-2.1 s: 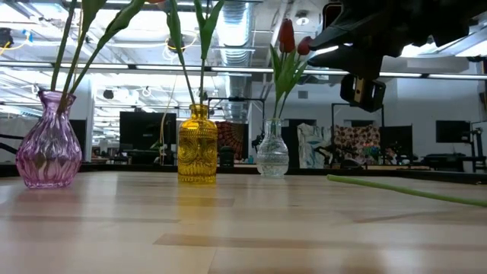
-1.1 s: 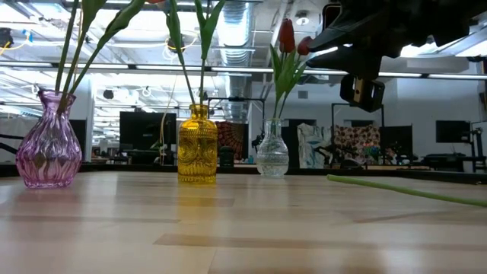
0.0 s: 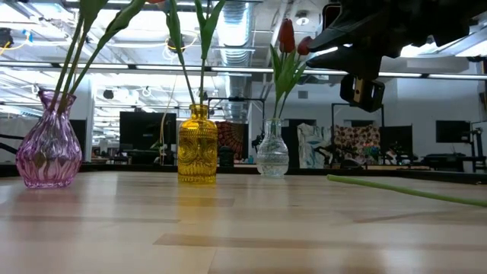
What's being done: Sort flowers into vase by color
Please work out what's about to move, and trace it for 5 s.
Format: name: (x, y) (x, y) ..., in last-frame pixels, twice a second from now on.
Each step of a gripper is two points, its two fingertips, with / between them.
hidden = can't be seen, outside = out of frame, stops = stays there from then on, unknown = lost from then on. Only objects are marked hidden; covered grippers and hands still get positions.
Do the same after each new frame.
robot's left gripper: outside outside outside outside outside outside outside outside outside (103, 0)/outside (113, 23)/(107, 14)
robot's right gripper: (307, 49)/(308, 64) (308, 49)/(308, 64) (314, 44)/(315, 59) (335, 29)/(335, 47) (339, 26)/(339, 45) (339, 27)/(339, 46) (338, 29)/(338, 48) (330, 34)/(331, 52) (328, 32)/(329, 50) (322, 37)/(324, 54) (320, 38)/(322, 55)

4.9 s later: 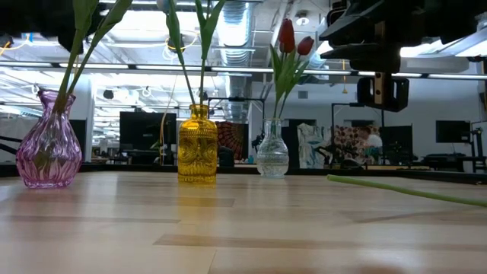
robot's left gripper: (112, 16)/(106, 6) (119, 34)/(115, 27) (127, 44)/(126, 39) (131, 68)/(127, 64) (127, 69)/(119, 67) stops
robot's right gripper: (320, 38)/(322, 55) (318, 40)/(320, 56) (322, 37)/(324, 54) (366, 7)/(374, 26) outside outside (471, 94)/outside outside outside outside outside

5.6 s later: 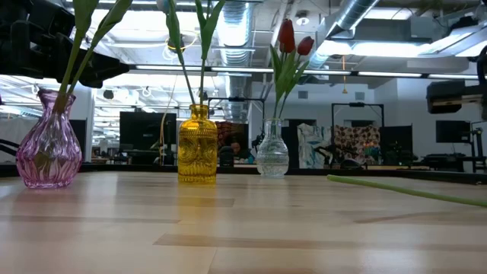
blue and white tulip: (408, 191) (408, 191) (409, 191) (412, 190) (417, 191) (423, 196) (441, 207) (361, 138) (307, 80) (276, 52) (255, 46)
robot's right gripper: outside outside outside outside outside outside (476, 191)/(481, 192) (371, 142)/(374, 144) (307, 71)/(309, 73) (289, 21)/(291, 23) outside

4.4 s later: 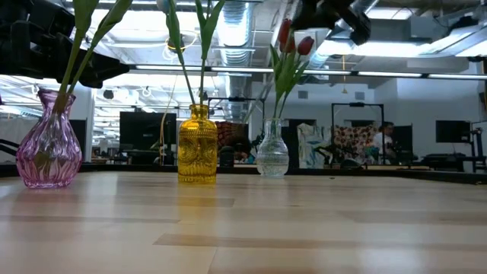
blue and white tulip: (280, 53) (259, 46) (243, 48) (233, 47) (221, 47) (215, 51) (216, 56) (216, 58) (217, 59) (217, 59) (224, 55)
robot's right gripper: (291, 29)/(293, 30) outside/(280, 1) outside/(261, 1) outside outside outside outside outside/(231, 1) (227, 3)/(229, 5) (227, 2)/(229, 5) outside/(231, 8)

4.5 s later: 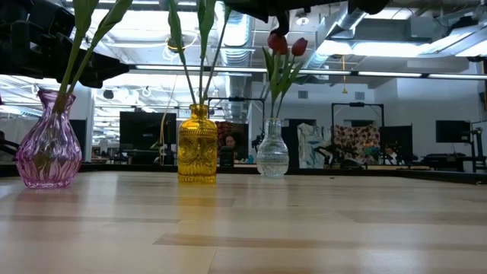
blue and white tulip: (217, 59) (224, 55) (232, 52) stops
robot's right gripper: (227, 2)/(229, 5) outside/(231, 8) outside/(234, 3) outside outside (323, 9)/(324, 12) (352, 57)/(352, 59) (363, 60)/(363, 61) (374, 50)/(374, 50) (374, 78)/(374, 79) (372, 89)/(372, 90)

